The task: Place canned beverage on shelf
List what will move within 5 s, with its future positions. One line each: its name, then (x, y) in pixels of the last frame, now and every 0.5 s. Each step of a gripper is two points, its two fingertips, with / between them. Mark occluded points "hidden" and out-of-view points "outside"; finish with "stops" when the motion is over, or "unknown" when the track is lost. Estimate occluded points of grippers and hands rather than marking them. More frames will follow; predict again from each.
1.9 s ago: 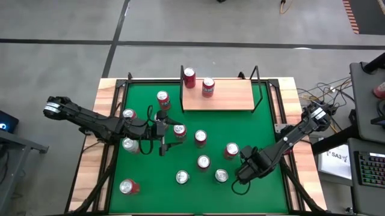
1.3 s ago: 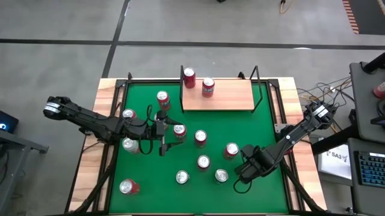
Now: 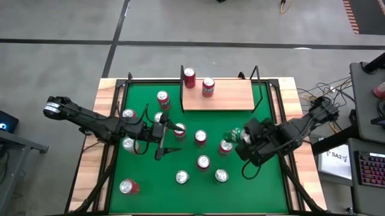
green soda can: (235, 136) (217, 130) (206, 133) (202, 133) (202, 134) (197, 131) (189, 125) (178, 120) (175, 117) stops
robot's left gripper: (185, 132)/(182, 149) (185, 132)/(182, 149) (187, 130)/(184, 148) (195, 128)/(195, 145) (204, 128)/(205, 144) (205, 128)/(206, 142) (193, 119)/(197, 132) (174, 112)/(183, 123) stops
robot's right gripper: (239, 141)/(247, 132) (222, 136)/(228, 125) (210, 141)/(216, 129) (207, 140)/(213, 128) (206, 138)/(212, 127) (206, 138)/(211, 127) (200, 134)/(206, 117) (189, 136)/(195, 118) (182, 128)/(190, 112) (170, 123)/(180, 108) (169, 119)/(178, 107)

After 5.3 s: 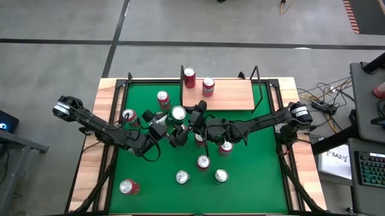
green soda can: (176, 116) (177, 118) (188, 109) (213, 101) (224, 96) (229, 96) (230, 96) stops
robot's left gripper: (173, 111)/(182, 122) (173, 111)/(184, 125) (168, 106)/(178, 121) (165, 112)/(170, 131) (163, 111)/(168, 130) (166, 113)/(170, 132) (168, 122)/(170, 140) (153, 114)/(154, 132) (146, 112)/(147, 130) stops
robot's right gripper: (170, 118)/(178, 107) (170, 119)/(178, 107) (181, 110)/(189, 97) (208, 102)/(216, 91) (218, 95)/(228, 88) (223, 94)/(233, 89) (224, 95)/(234, 89) (224, 95)/(234, 89) stops

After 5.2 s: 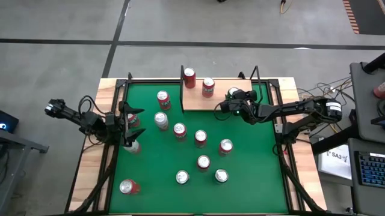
robot's right gripper: (225, 95)/(238, 90) (224, 83)/(237, 78) (216, 95)/(223, 90) (226, 105)/(226, 105) (229, 96)/(229, 96) (236, 97)/(237, 97) (236, 94)/(236, 94) (232, 87)/(232, 87) (233, 88)/(233, 88) (233, 93)/(234, 93) (235, 92)/(235, 92)

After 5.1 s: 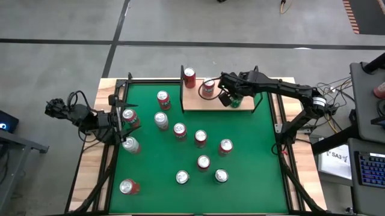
robot's right gripper: (234, 91)/(234, 91) (235, 101)/(235, 100) (240, 96)/(240, 96) (237, 89)/(237, 88) (235, 89)/(235, 89) (235, 90)/(235, 90) (237, 93)/(237, 93) (238, 95)/(238, 95) (233, 90)/(234, 90) (229, 95)/(229, 95) (235, 97)/(235, 97)

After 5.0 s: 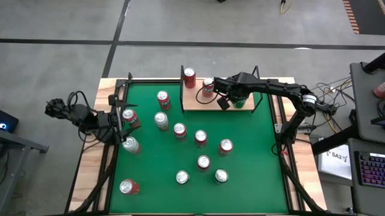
robot's right gripper: (235, 97)/(235, 97) (236, 96)/(236, 96) (242, 104)/(242, 104) (246, 102)/(246, 102) (245, 98)/(245, 98) (242, 95)/(242, 95) (241, 95)/(241, 95) (243, 98)/(243, 98) (241, 97)/(241, 97) (242, 94)/(242, 94) (240, 91)/(241, 91)

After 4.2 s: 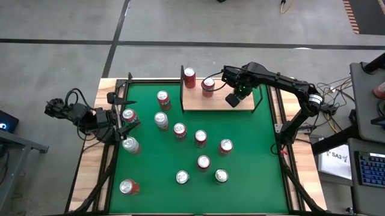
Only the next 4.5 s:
green soda can: (240, 92) (240, 91) (238, 92) (238, 91) (237, 90) (236, 89) (236, 88) (235, 87) stops
robot's right gripper: (241, 95)/(241, 95) (241, 93)/(241, 93) (243, 95)/(243, 95) (242, 94)/(243, 94) (240, 93)/(240, 93) (240, 92)/(240, 92) (239, 91)/(239, 91) (237, 89)/(237, 89) (237, 87)/(238, 87) (237, 85)/(237, 85)

